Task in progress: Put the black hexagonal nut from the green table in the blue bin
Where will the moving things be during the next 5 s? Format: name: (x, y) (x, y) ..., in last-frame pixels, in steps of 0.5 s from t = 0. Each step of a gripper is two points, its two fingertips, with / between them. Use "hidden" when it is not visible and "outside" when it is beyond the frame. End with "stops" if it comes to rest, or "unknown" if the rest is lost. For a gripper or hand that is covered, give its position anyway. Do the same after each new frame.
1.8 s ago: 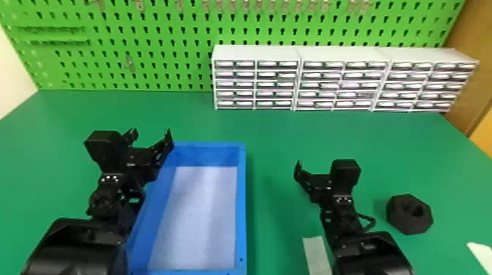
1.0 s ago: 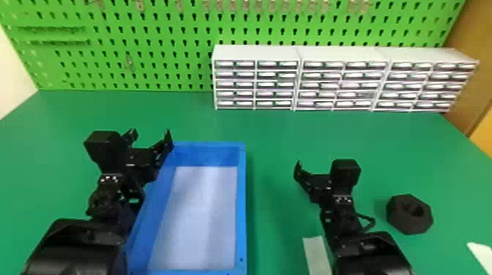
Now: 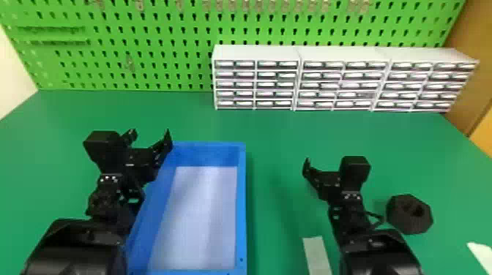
robot's right gripper: (310, 158)/(345, 159) (337, 152)/(374, 154) (357, 150)/(396, 152) (375, 150)/(419, 150) (387, 162)/(431, 161) (400, 176)/(442, 175) (405, 191)/(446, 190) (409, 198)/(449, 197) (407, 204)/(446, 204) (409, 207)/(444, 207) (414, 208)/(427, 208)

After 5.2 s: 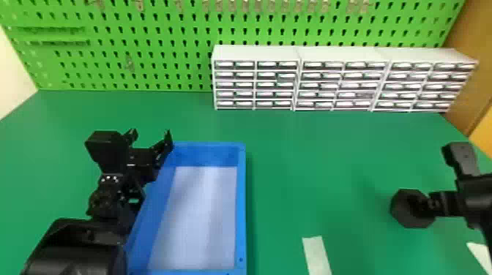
black hexagonal nut: (413, 208) (406, 188) (399, 167) (384, 149) (338, 140) (292, 132) (258, 135) (222, 147) (198, 165) (188, 180) (186, 190)
robot's right gripper: (413, 208)/(425, 208) (418, 198)/(427, 198) (413, 172)/(422, 171) (392, 144)/(400, 142) (341, 130)/(348, 126) (296, 127)/(302, 123) (263, 124)/(269, 119) (223, 141)/(228, 135) (201, 158)/(206, 151) (190, 173)/(195, 166) (187, 183)/(192, 176)

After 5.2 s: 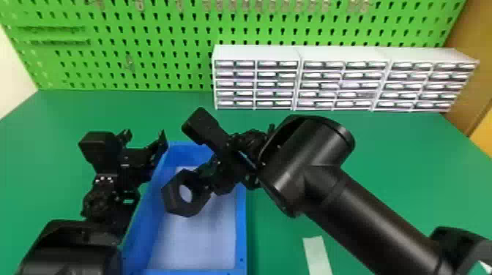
black hexagonal nut: (186, 193) (191, 194) (194, 174) (195, 171) (196, 168) stops
robot's right gripper: (188, 185)/(193, 177) (194, 186)/(198, 179) (194, 191)/(210, 167) (196, 190)/(215, 162) (200, 182)/(221, 156) (220, 150)/(243, 130) (243, 129)/(268, 114) (271, 117)/(298, 106) (297, 115)/(326, 107) (319, 114)/(352, 110) (326, 116)/(362, 114)

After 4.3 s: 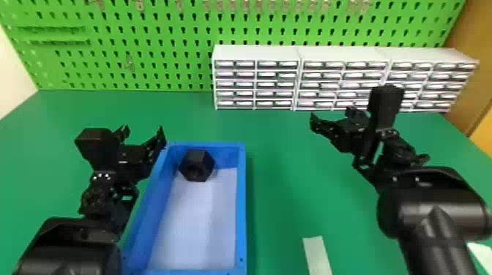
robot's right gripper: (312, 114)/(344, 108) (325, 116)/(361, 113) (324, 117)/(361, 116) (322, 119)/(359, 117) (324, 120)/(361, 118) (322, 126)/(357, 125) (322, 127)/(358, 126) (323, 129)/(359, 128) stops

